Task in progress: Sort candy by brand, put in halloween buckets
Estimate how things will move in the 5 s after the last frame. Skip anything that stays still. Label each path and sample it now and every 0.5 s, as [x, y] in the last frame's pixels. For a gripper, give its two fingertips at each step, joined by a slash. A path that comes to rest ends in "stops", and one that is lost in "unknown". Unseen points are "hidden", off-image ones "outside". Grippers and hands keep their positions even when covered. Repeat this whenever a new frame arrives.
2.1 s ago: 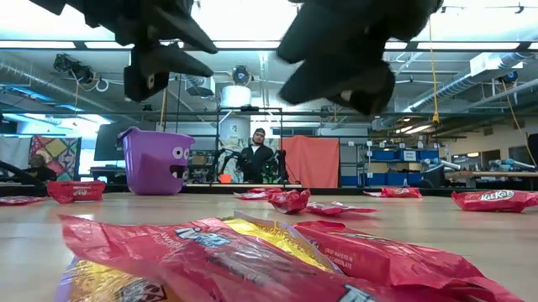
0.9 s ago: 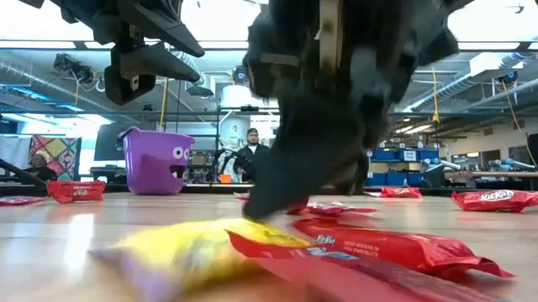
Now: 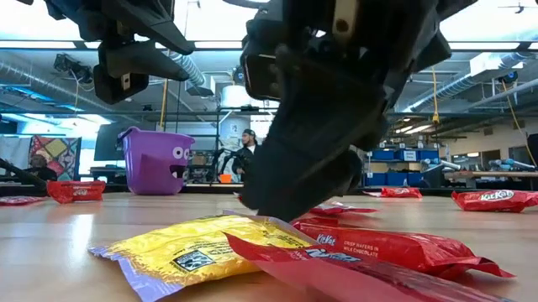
yellow candy packet: [204, 251] [223, 225] [219, 134] [216, 59] [215, 49] [215, 45] [215, 48] [215, 53] [187, 82] [149, 96] [150, 112]
robot's left gripper: [187, 74]/[190, 50] [188, 74]/[191, 50] [191, 58]/[193, 31] [190, 60]/[191, 30] [186, 70]/[190, 41] [188, 50]/[188, 49] [191, 43]/[191, 43] [195, 33]/[195, 33] [172, 69]/[172, 69] [141, 86]/[141, 86] [144, 102]/[144, 102]
robot's right gripper: [258, 203]/[266, 232] [253, 232]/[254, 233] [226, 74]/[226, 74] [236, 49]/[237, 49] [236, 44]/[236, 44] [234, 41]/[234, 42] [236, 37]/[236, 38] [242, 48]/[246, 53] [255, 102]/[270, 113] [246, 113]/[259, 124] [235, 103]/[248, 115]

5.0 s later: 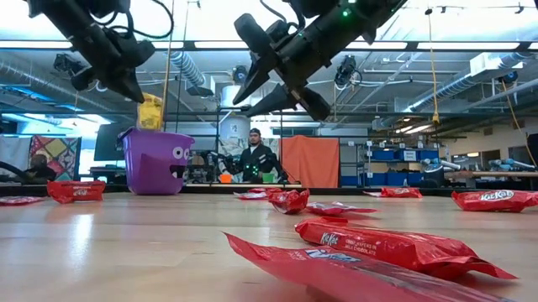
robot's left gripper: [144, 102]/[144, 102] [152, 125]/[155, 124] [160, 119]/[170, 114] [167, 118]/[176, 111] [190, 98]/[196, 88] [197, 89]/[204, 79] [199, 89]/[205, 78] [199, 88]/[207, 78] [203, 84]/[209, 74] [206, 80]/[210, 68] [205, 81]/[210, 69]
robot's right gripper: [235, 103]/[248, 115] [248, 122]/[261, 132] [309, 168]/[322, 171] [409, 177]/[414, 175] [351, 179]/[361, 181] [360, 179]/[371, 179] [344, 173]/[356, 174] [305, 151]/[316, 158] [262, 154]/[272, 162] [262, 194]/[276, 200] [260, 200]/[263, 202]

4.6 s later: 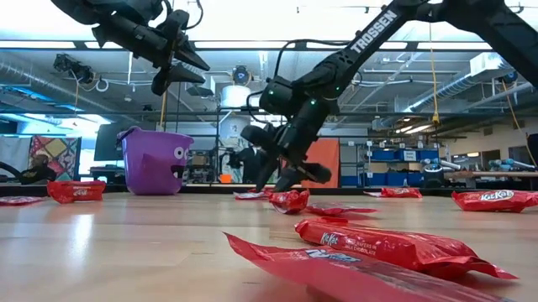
flat red candy packet: [256, 195] [256, 195] [350, 127] [481, 32] hidden hidden hidden hidden hidden hidden hidden
robot's left gripper: [206, 80]/[210, 69] [205, 81]/[210, 69] [208, 78]/[212, 66] [216, 69]/[218, 58] [216, 73]/[218, 62] [214, 77]/[220, 66] [213, 87]/[220, 75] [217, 82]/[223, 68] [235, 99]/[239, 86] [258, 95]/[262, 84] [257, 96]/[261, 86]
robot's right gripper: [256, 197]/[270, 205] [260, 201]/[261, 201] [324, 129]/[324, 129] outside outside outside outside [395, 76]/[402, 81] [337, 110]/[348, 113] [352, 171]/[363, 169] [352, 185]/[362, 184]

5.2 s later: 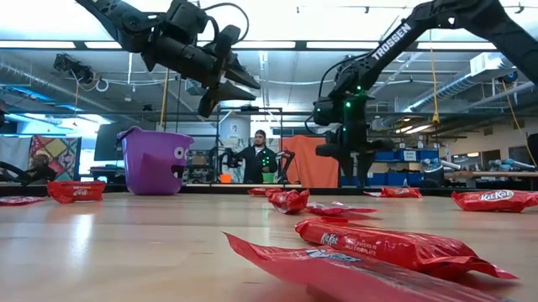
flat red candy packet: [378, 194] [377, 194] [377, 194] [376, 194] [352, 194] [328, 194] [320, 194] [333, 179] [327, 110] [338, 46] [423, 3]
robot's left gripper: [256, 97]/[260, 87] [256, 97]/[260, 87] [257, 94]/[261, 83] [257, 94]/[261, 84] [257, 95]/[261, 85] [257, 96]/[261, 85] [257, 95]/[261, 85] [257, 95]/[261, 84] [265, 85]/[269, 74] [277, 38]/[277, 22] [279, 48]/[280, 30]
robot's right gripper: [350, 185]/[361, 184] [326, 176]/[336, 179] [368, 183]/[374, 181] [368, 199]/[372, 198] [324, 174]/[327, 174] [304, 174]/[316, 174] [315, 199]/[331, 200] [335, 193]/[336, 193] [325, 107]/[325, 108] [332, 51]/[332, 51] outside

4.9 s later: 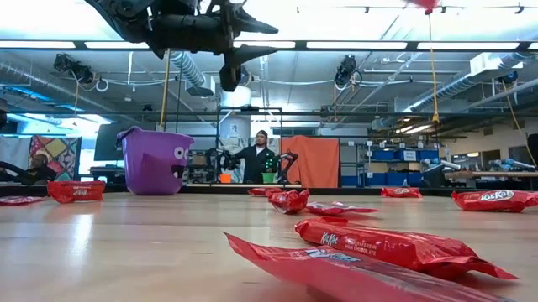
flat red candy packet: [337, 209] [337, 209] [337, 209] [337, 209] [338, 210] [339, 211] [385, 158] [442, 91] hidden hidden hidden
red KitKat bar: [289, 201] [289, 201] [289, 201] [289, 201] [289, 201] [289, 201] [285, 201] [279, 201] stops
robot's left gripper: [278, 47]/[278, 29] [281, 52]/[284, 34] [284, 41]/[287, 21] [259, 52]/[263, 35] [168, 101]/[174, 90] [105, 99]/[109, 92] [101, 99]/[105, 92] [142, 87]/[147, 76] [222, 28]/[226, 7] [169, 68]/[177, 52] [169, 74]/[179, 61]
robot's right gripper: outside outside outside outside [371, 82]/[378, 97] [333, 190]/[350, 195] [334, 218]/[341, 219] [414, 124]/[414, 124] outside outside outside

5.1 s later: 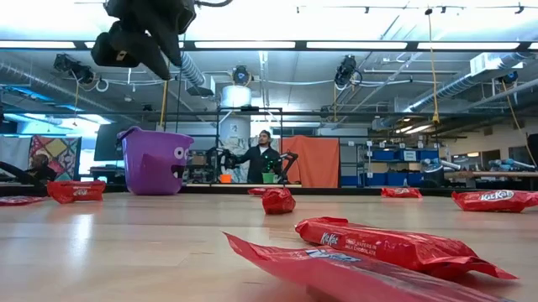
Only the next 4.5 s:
flat red candy packet: [19, 200] [19, 200] [19, 200] [19, 199] [22, 197] [109, 117] hidden hidden hidden hidden
red KitKat bar: [76, 191] [76, 191] [76, 191] [76, 191] [76, 191] [99, 192] [111, 192] stops
robot's left gripper: [168, 77]/[178, 65] [107, 107]/[127, 103] [39, 150]/[67, 155] outside/[9, 192] outside [66, 153]/[67, 152] outside outside outside outside

